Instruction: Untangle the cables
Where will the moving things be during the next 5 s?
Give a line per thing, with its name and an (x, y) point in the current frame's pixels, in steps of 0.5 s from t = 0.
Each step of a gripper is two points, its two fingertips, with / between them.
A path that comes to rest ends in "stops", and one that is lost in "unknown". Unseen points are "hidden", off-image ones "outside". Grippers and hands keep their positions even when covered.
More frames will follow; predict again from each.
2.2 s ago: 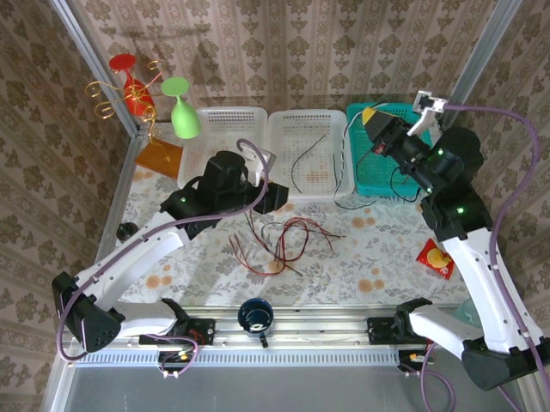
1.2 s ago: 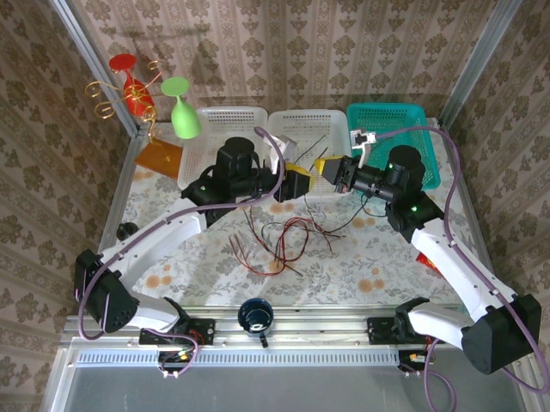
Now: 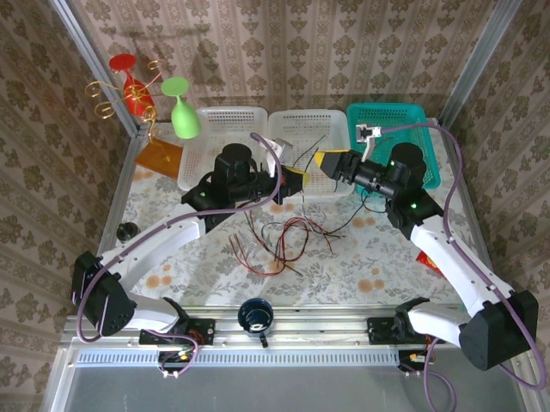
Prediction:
robot's left gripper: (308, 177)/(308, 177) (306, 177)/(306, 177) (306, 176)/(306, 176) (306, 177)/(306, 177) (306, 177)/(306, 177) (306, 177)/(306, 177) (306, 177)/(306, 177) (305, 177)/(306, 177) (302, 175)/(309, 179) (303, 169)/(307, 171) (304, 166)/(310, 170)
robot's right gripper: (316, 155)/(323, 153) (318, 147)/(320, 147) (325, 141)/(328, 143) (319, 145)/(322, 146) (314, 150)/(318, 152) (324, 156)/(328, 158) (315, 155)/(320, 155) (310, 153)/(311, 153) stops

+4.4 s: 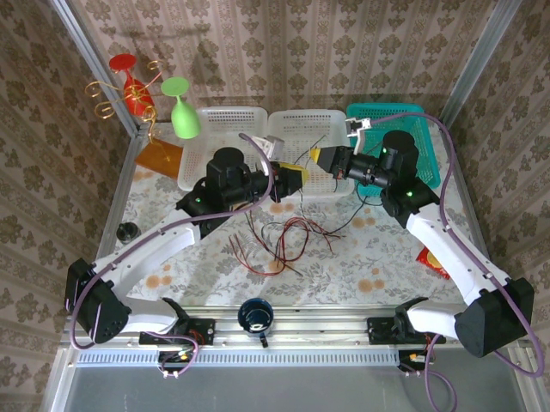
robot's left gripper: (303, 170)/(307, 173) (304, 166)/(310, 170) (307, 160)/(314, 165) (302, 157)/(306, 159) (300, 157)/(307, 160) (300, 162)/(308, 165) (290, 147)/(296, 147) (298, 149)/(303, 149) (302, 149)/(305, 149) (303, 147)/(303, 147) (288, 139)/(288, 139)
robot's right gripper: (311, 152)/(312, 152) (311, 153)/(312, 153) (311, 153)/(311, 153) (311, 155)/(311, 155) (311, 156)/(311, 156) (310, 155)/(311, 155) (310, 156)/(310, 156) (308, 155)/(308, 155) (305, 155)/(306, 155) (304, 157)/(304, 156) (323, 150)/(323, 150)

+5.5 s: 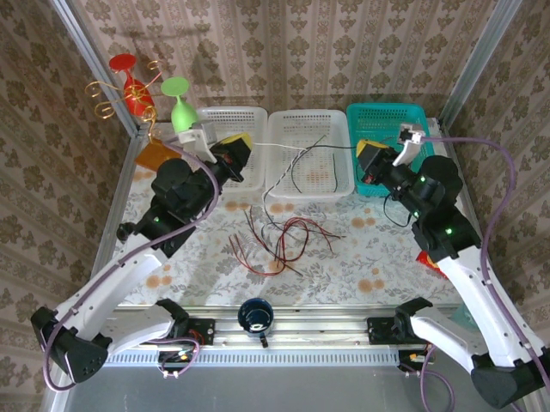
long black cable: (292, 175) (324, 150) (329, 149) (342, 158) (340, 174) (348, 178) (418, 221) (414, 202) (366, 130) (329, 93) (316, 93)
white cable: (280, 167) (258, 151) (226, 152) (200, 168) (196, 181) (192, 190) (154, 209) (171, 194) (184, 193) (188, 198) (188, 201)
robot's left gripper: (246, 135)/(246, 135) (202, 141)/(203, 141) (154, 151)/(154, 151) (136, 167)/(136, 167) (130, 183)/(130, 182) (130, 190)/(130, 190) (130, 203)/(130, 203) (168, 179)/(168, 179) (193, 180)/(193, 180) (196, 187)/(196, 187) (194, 191)/(195, 191)
robot's right gripper: (362, 142)/(362, 142) (401, 132)/(401, 133) (437, 126)/(438, 126) (467, 138)/(467, 138) (474, 145)/(475, 145) (493, 152)/(494, 153) (499, 162)/(500, 163) (468, 132)/(469, 132) (441, 38)/(441, 38) outside (335, 8)/(336, 8)

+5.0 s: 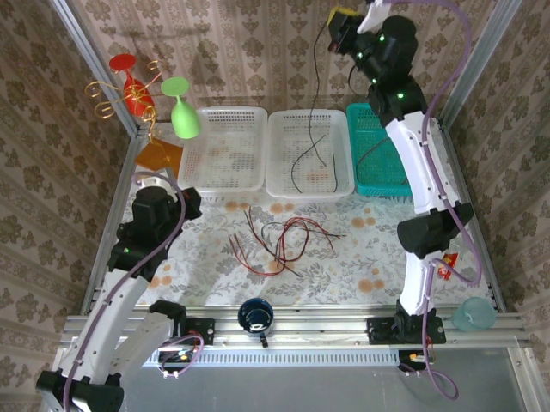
long black cable: (316, 93) (302, 151) (303, 161) stops
white cable: (188, 201) (188, 201) (188, 201) (190, 190) (198, 151) (209, 97) (205, 87) (226, 141) (230, 161) stops
robot's left gripper: (194, 191)/(195, 191) (194, 191)/(194, 191) (196, 192)/(196, 192) (194, 176)/(194, 176) (196, 110)/(196, 110) (189, 32)/(190, 32) (191, 13)/(191, 13) (241, 128)/(241, 129) (239, 162)/(248, 163) (228, 139)/(248, 141) (236, 182)/(256, 187)
robot's right gripper: (335, 11)/(335, 11) (321, 141)/(321, 141) (316, 171)/(316, 171) (309, 141)/(328, 144) (324, 146)/(344, 149) (332, 157)/(353, 161) (332, 159)/(354, 163) (334, 158)/(356, 163) (335, 162)/(357, 167) (341, 172)/(362, 177) (347, 218)/(365, 228)

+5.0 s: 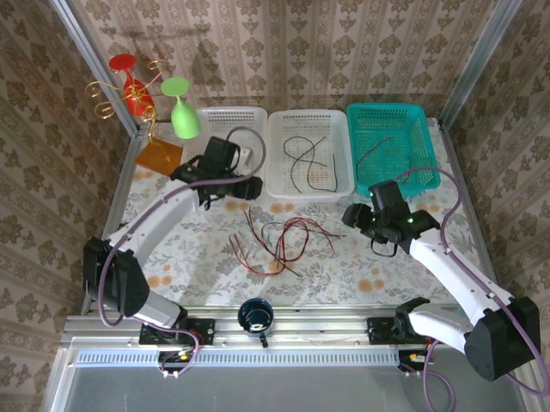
long red cable: (285, 245) (285, 245) (285, 245) (285, 245) (285, 245) (284, 242) (277, 233) (270, 216) (266, 182) (280, 180) (294, 177)
red cable: (281, 246) (281, 246) (281, 246) (281, 246) (281, 246) (280, 245) (277, 239) (278, 228) (265, 207) (278, 203) (291, 200)
dark red cable: (278, 238) (278, 238) (278, 238) (278, 238) (278, 238) (278, 237) (275, 234) (275, 225) (280, 216) (281, 221) (281, 226)
thin black cable: (278, 242) (278, 242) (278, 242) (278, 242) (278, 242) (277, 241) (277, 237) (280, 227) (288, 222) (287, 226) (287, 230)
robot's left gripper: (236, 181)/(256, 186) (231, 218)/(251, 222) (222, 244)/(238, 245) (227, 248)/(236, 248) (232, 249)/(235, 249) (237, 235)/(237, 235) (235, 203)/(235, 203) (240, 169)/(241, 169) (249, 124)/(250, 124) (257, 90)/(258, 90) (284, 99)/(285, 99)
robot's right gripper: (348, 217)/(365, 227) (328, 235)/(344, 245) (323, 231)/(340, 240) (324, 231)/(341, 240) (326, 228)/(343, 237) (328, 226)/(346, 235) (319, 218)/(336, 224) (305, 204)/(321, 205) (304, 193)/(320, 189) (300, 178)/(316, 167) (290, 157)/(307, 151)

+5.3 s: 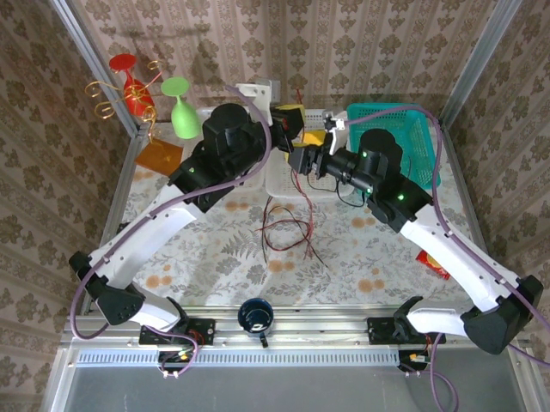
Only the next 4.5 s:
long red cable: (302, 176) (304, 179) (313, 179) (315, 176) (318, 178) (321, 186) (322, 192) (325, 189) (351, 160) (402, 177)
red cable: (299, 197) (304, 206) (311, 204) (311, 199) (314, 203) (315, 213) (316, 219) (318, 217) (301, 180) (253, 186)
robot's left gripper: (301, 109)/(302, 109) (303, 110)/(303, 110) (306, 112)/(307, 112) (306, 115)/(310, 116) (263, 150)/(284, 165) (281, 179)/(292, 208) (291, 174)/(299, 199) (292, 181)/(292, 182) (257, 161)/(257, 161) (192, 159)/(192, 159)
robot's right gripper: (286, 145)/(302, 137) (293, 146)/(299, 142) (299, 147)/(317, 136) (304, 139)/(305, 139) (315, 137)/(316, 137) (313, 149)/(313, 149) (314, 156)/(314, 155) (319, 155)/(319, 155) (386, 138)/(387, 138) (449, 154)/(450, 155)

